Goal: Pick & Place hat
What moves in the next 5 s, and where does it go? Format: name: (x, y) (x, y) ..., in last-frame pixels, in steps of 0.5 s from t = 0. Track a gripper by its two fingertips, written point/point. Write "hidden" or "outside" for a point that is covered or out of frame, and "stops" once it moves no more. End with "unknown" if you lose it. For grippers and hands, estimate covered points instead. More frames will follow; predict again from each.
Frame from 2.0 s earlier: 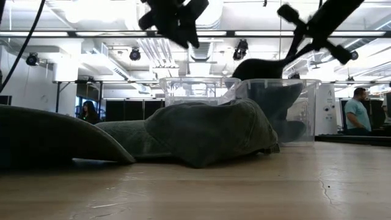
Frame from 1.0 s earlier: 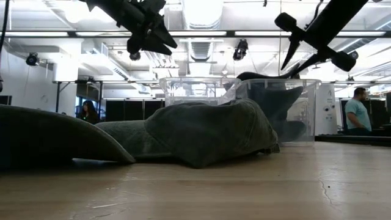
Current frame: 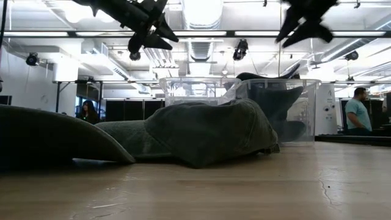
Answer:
robot's left gripper: (171, 48)/(177, 41) (167, 54)/(173, 48) (166, 56)/(173, 50) (164, 59)/(171, 53) (186, 63)/(191, 56) (221, 82)/(226, 78) (232, 90)/(236, 87) (225, 82)/(229, 80) (187, 67)/(190, 64) (138, 77)/(142, 71) (106, 100)/(112, 88)
robot's right gripper: (276, 44)/(281, 48) (261, 87)/(261, 88) (262, 116)/(262, 116) (250, 87)/(250, 87) (267, 75)/(267, 75) (281, 72)/(281, 72) (287, 85)/(287, 85) (279, 86)/(279, 86) (284, 60)/(288, 61) (281, 41)/(291, 46) (295, 42)/(312, 51)

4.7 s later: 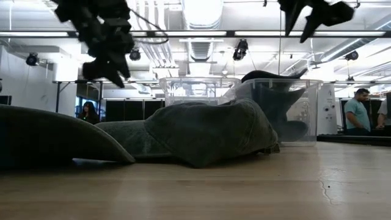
faded gray-green baseball cap: (194, 133) (194, 133) (201, 121) (210, 109) (213, 128) (212, 135) (212, 132) (198, 122) (186, 93) (185, 52) (184, 11)
olive green baseball cap: (49, 137) (49, 137) (51, 130) (54, 123) (51, 134) (51, 136) (54, 136) (55, 136) stops
clear plastic bin: (200, 112) (200, 112) (200, 112) (200, 112) (200, 112) (200, 112) (200, 112) (200, 112) (197, 112) (192, 112) (187, 112)
robot's left gripper: (123, 86)/(128, 78) (96, 103)/(104, 90) (95, 119)/(107, 105) (116, 128)/(129, 112) (98, 123)/(109, 110) (123, 129)/(134, 113) (141, 109)/(149, 90) (167, 86)/(173, 65) (167, 72)/(168, 68) (141, 17)/(140, 17) outside
robot's right gripper: (287, 36)/(300, 42) (288, 54)/(304, 65) (271, 72)/(284, 88) (263, 102)/(278, 117) (261, 106)/(276, 121) (258, 123)/(276, 139) (244, 123)/(261, 139) (213, 98)/(228, 114) (198, 73)/(211, 91) (264, 46)/(271, 64) (246, 6)/(255, 20)

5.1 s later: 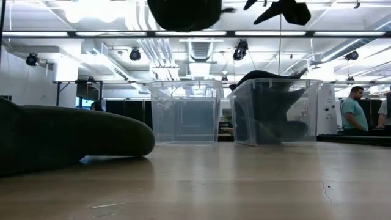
faded gray-green baseball cap: (183, 3) (191, 6) (177, 32) (176, 32) (183, 29) (190, 28) (196, 27) (191, 36) (186, 64) (191, 90) (192, 98)
robot's left gripper: outside outside (158, 27)/(157, 28) (155, 35)/(155, 35) (160, 16)/(160, 17) (170, 12)/(170, 12) (174, 15)/(173, 16) (171, 22)/(170, 22) (175, 64)/(175, 64) (190, 82)/(190, 82) (190, 84)/(190, 86)
robot's right gripper: (246, 9)/(254, 22) (232, 27)/(239, 38) (201, 31)/(206, 42) (191, 42)/(195, 52) (212, 40)/(216, 48) (214, 30)/(217, 37) (184, 27)/(186, 37) (211, 5)/(214, 14) (238, 2)/(241, 9) (243, 15)/(247, 22) (243, 17)/(247, 23)

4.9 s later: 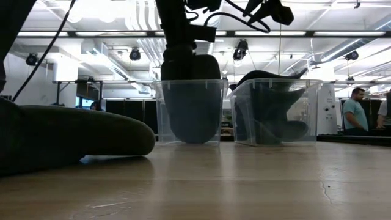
olive green baseball cap: (58, 136) (58, 136) (58, 136) (58, 136) (58, 136) (58, 136) (59, 126) (62, 110) (66, 109) (64, 137) (65, 138)
robot's left gripper: (190, 85)/(190, 86) (184, 72)/(184, 74) (183, 52)/(183, 51) (171, 43)/(170, 43) (93, 49)/(89, 41) (53, 106)/(45, 96) (70, 140)/(61, 134) (90, 158)/(83, 153) (102, 154)/(97, 148) (129, 138)/(127, 131) (97, 116)/(92, 109)
robot's right gripper: (243, 17)/(247, 23) (245, 19)/(249, 25) (245, 20)/(249, 26) (247, 26)/(251, 32) (242, 23)/(246, 31) (236, 10)/(242, 24) (203, 78)/(212, 94) (149, 96)/(161, 122) (156, 95)/(172, 125) (154, 106)/(169, 133) (158, 108)/(175, 137)

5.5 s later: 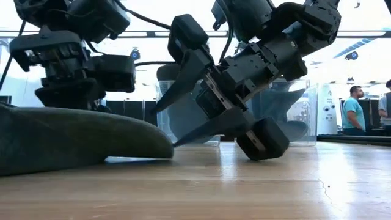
olive green baseball cap: (66, 139) (75, 141) (87, 134) (85, 127) (117, 47) (157, 12) (154, 24) (137, 26) (133, 32) (136, 39) (139, 46)
robot's left gripper: (89, 166)/(83, 160) (114, 179)/(111, 175) (138, 163)/(134, 156) (128, 123)/(121, 116) outside (84, 20)/(83, 13) (133, 17)/(134, 10) (139, 38)/(141, 36) (141, 30)/(144, 28) (117, 28)/(119, 25) (147, 36)/(148, 32)
robot's right gripper: (159, 124)/(180, 152) (180, 141)/(206, 167) (178, 145)/(199, 167) (180, 128)/(181, 129) (190, 13)/(190, 13) outside (198, 11)/(198, 12) (167, 7)/(167, 8) (167, 11)/(168, 11) (173, 26)/(173, 26) (174, 29)/(174, 30)

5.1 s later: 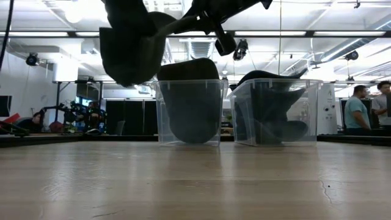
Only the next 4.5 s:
olive green baseball cap: (139, 48) (142, 37) (157, 29) (191, 23) (204, 28) (202, 38) (198, 35) (213, 12) (216, 11) (200, 27)
robot's left gripper: (157, 40)/(158, 36) (137, 21)/(137, 16) (147, 9)/outside (169, 15)/outside (190, 4)/outside (181, 9)/(181, 7) (162, 21)/(162, 21) outside (171, 28)/(171, 27) (175, 33)/(175, 32)
robot's right gripper: (174, 28)/(174, 29) (182, 35)/(182, 36) (211, 14)/(211, 15) (236, 8)/(236, 8) (231, 4)/(232, 4) (227, 7)/(227, 8) outside/(240, 3) (262, 3)/(273, 17) outside/(261, 9) (199, 18)/(205, 32)

